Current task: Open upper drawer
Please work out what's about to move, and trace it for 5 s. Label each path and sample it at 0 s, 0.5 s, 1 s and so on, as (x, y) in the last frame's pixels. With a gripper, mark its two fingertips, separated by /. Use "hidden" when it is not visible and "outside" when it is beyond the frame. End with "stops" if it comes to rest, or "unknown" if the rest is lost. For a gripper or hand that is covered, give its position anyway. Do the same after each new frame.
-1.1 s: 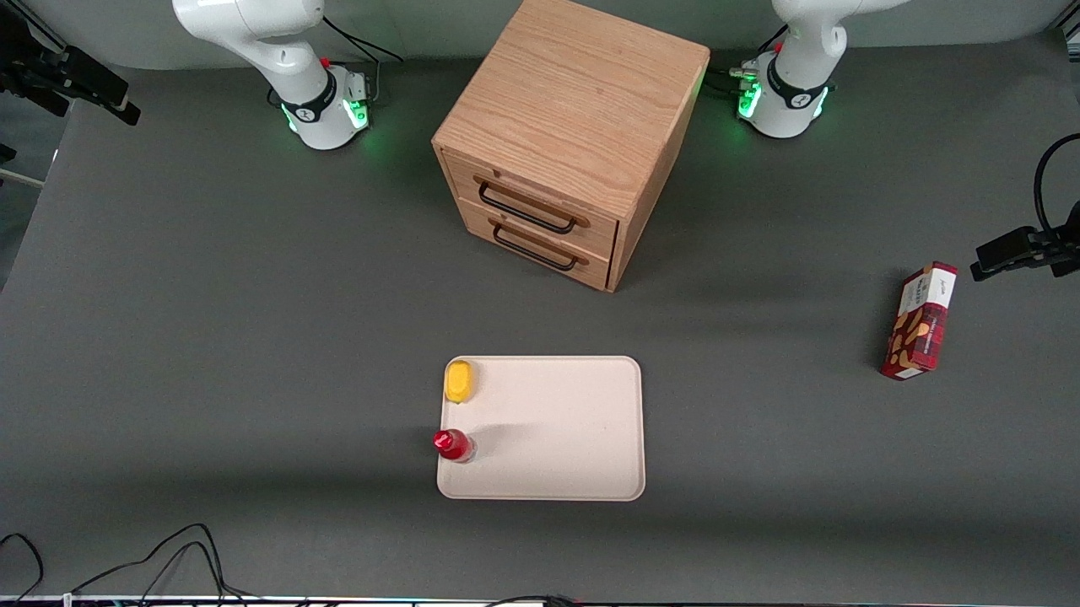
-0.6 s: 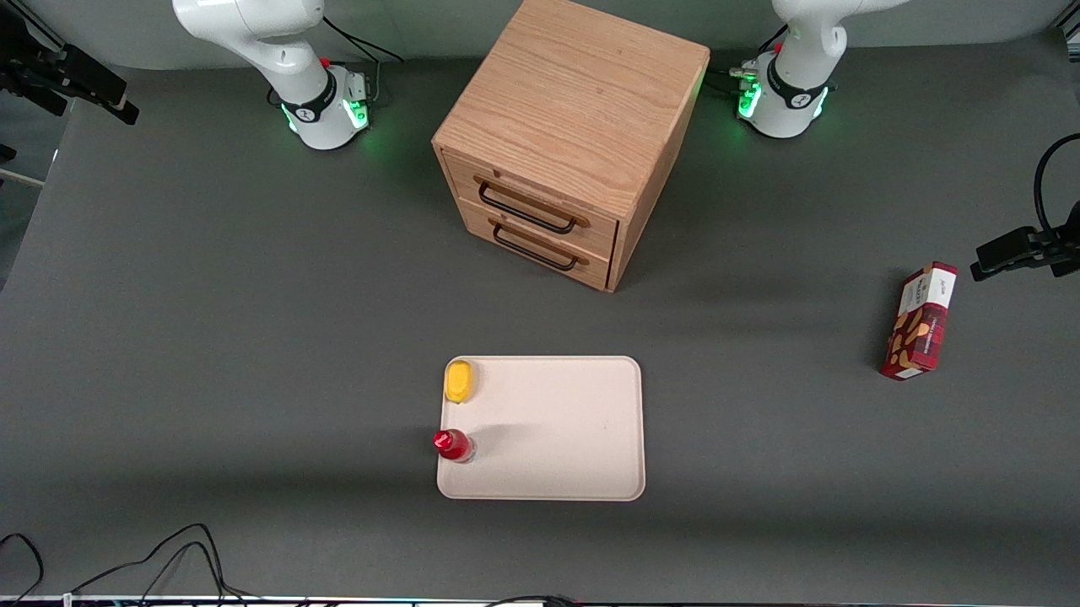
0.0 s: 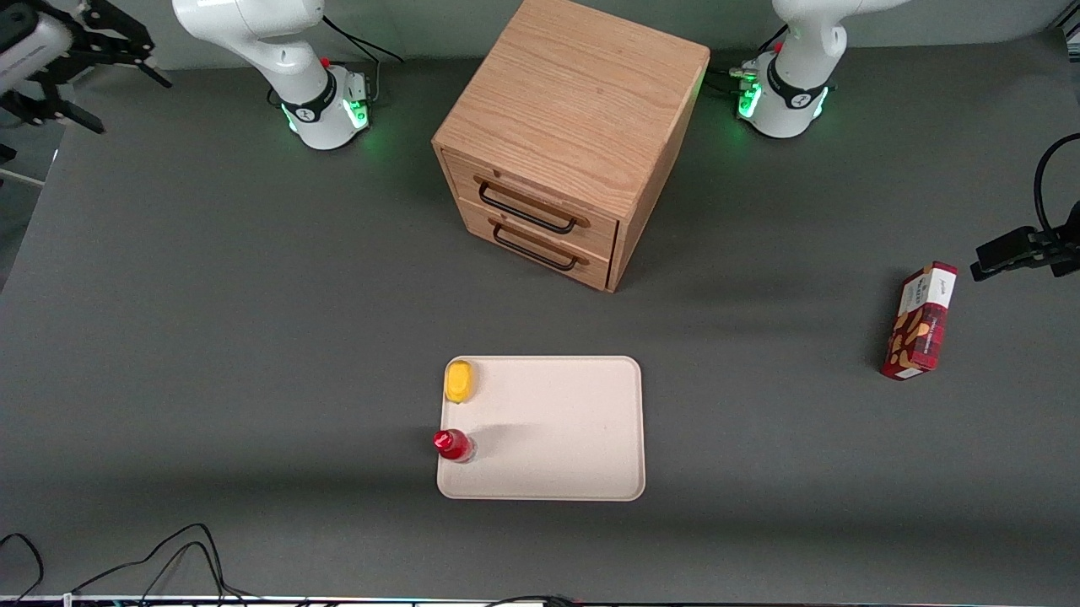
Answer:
upper wooden drawer with black handle: (560, 147) (560, 147) (560, 147) (560, 147) (560, 147) (560, 147) (558, 151) (540, 186) (526, 213) (512, 240) (499, 261)
gripper: (106, 128)/(167, 87) (302, 179)/(323, 113) (443, 231)/(459, 172) (490, 247)/(508, 195) (500, 247)/(519, 198) (504, 255)/(525, 208) (503, 260)/(524, 214) (480, 305)/(504, 262) (460, 337)/(486, 295) (446, 363)/(474, 322) (432, 381)/(460, 341)

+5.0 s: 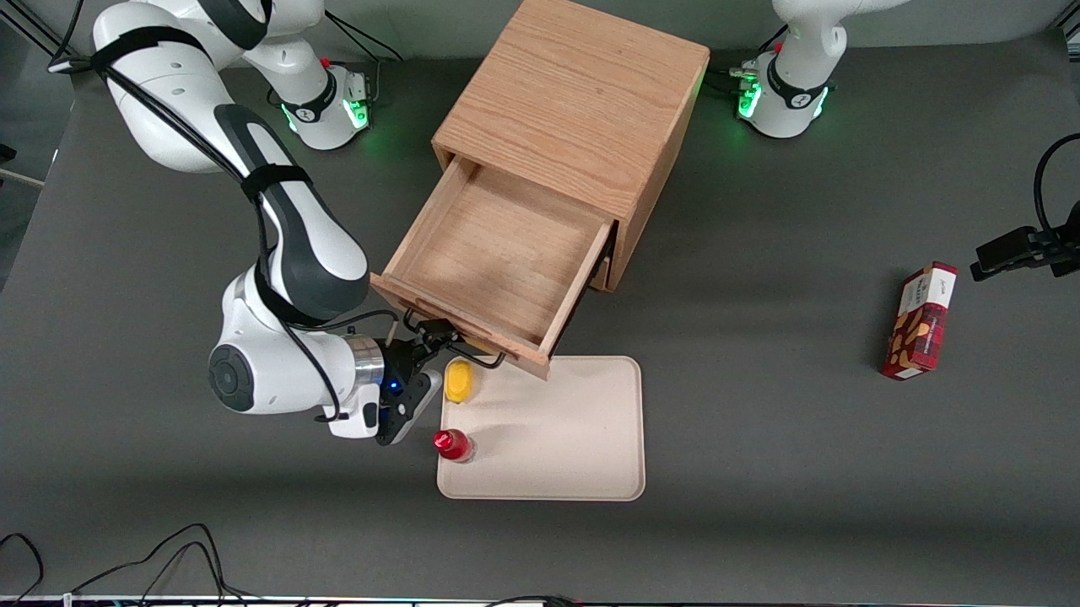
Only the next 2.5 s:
gripper: (433, 380)/(462, 340) (420, 381)/(448, 340) (374, 352)/(409, 297) (214, 226)/(275, 184) (82, 67)/(158, 52) (98, 67)/(163, 65)

